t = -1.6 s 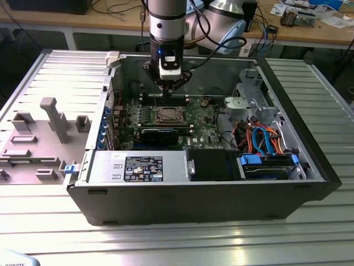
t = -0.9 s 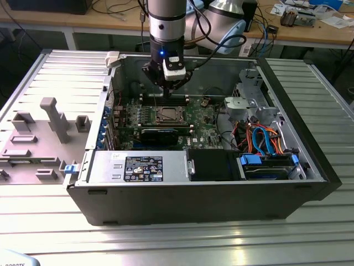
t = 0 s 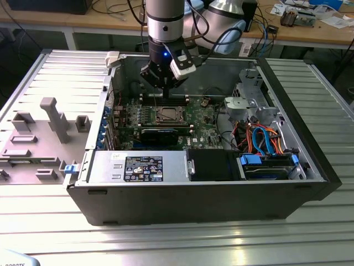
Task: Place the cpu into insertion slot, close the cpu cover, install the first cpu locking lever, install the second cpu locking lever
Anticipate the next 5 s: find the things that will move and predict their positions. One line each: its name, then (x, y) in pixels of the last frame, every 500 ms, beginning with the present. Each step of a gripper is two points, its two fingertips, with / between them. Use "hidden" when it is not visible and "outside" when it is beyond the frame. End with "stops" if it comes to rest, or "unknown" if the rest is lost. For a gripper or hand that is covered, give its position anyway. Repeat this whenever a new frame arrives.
gripper: (166, 98)/(166, 98) (166, 98)/(166, 98) (165, 98)/(165, 98) (165, 98)/(165, 98) (164, 98)/(164, 98) (163, 98)/(163, 98) (161, 98)/(160, 98) (154, 98)/(154, 98) (150, 97)/(150, 97) (149, 96)/(149, 96) (149, 92)/(149, 92)

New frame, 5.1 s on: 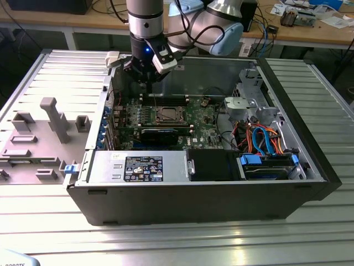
first metal CPU locking lever: (154, 98) (156, 98) (157, 98) (158, 98) (160, 99) (162, 99) (164, 100) stops
gripper: (149, 92)/(149, 92) (149, 92)/(149, 92) (152, 92)/(151, 92) (155, 92)/(154, 92) (156, 92)/(156, 92) (156, 92)/(156, 92) (159, 93)/(159, 93) (160, 94)/(160, 94) (162, 96)/(162, 96) (165, 98)/(164, 98) (166, 99)/(166, 99)

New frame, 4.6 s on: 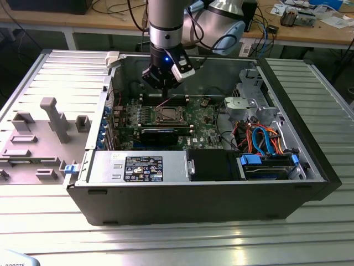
gripper: (165, 98)/(165, 98) (166, 99)/(166, 99) (167, 99)/(167, 99) (168, 99)/(168, 99) (169, 100)/(169, 100) (170, 101)/(170, 101) (171, 101)/(171, 101) (173, 102)/(173, 102) (174, 104)/(173, 104) stops

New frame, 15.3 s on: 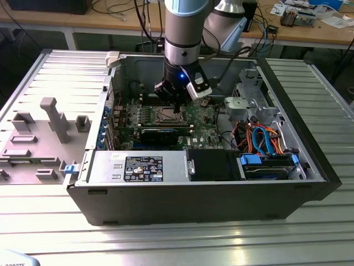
gripper: (177, 111)/(176, 111) (177, 111)/(177, 111) (177, 115)/(177, 115) (177, 115)/(177, 115) (177, 115)/(177, 115) (176, 117)/(176, 117) (169, 117)/(169, 117) (166, 118)/(166, 118) (162, 119)/(162, 119) (161, 119)/(161, 119) (160, 121)/(160, 121)

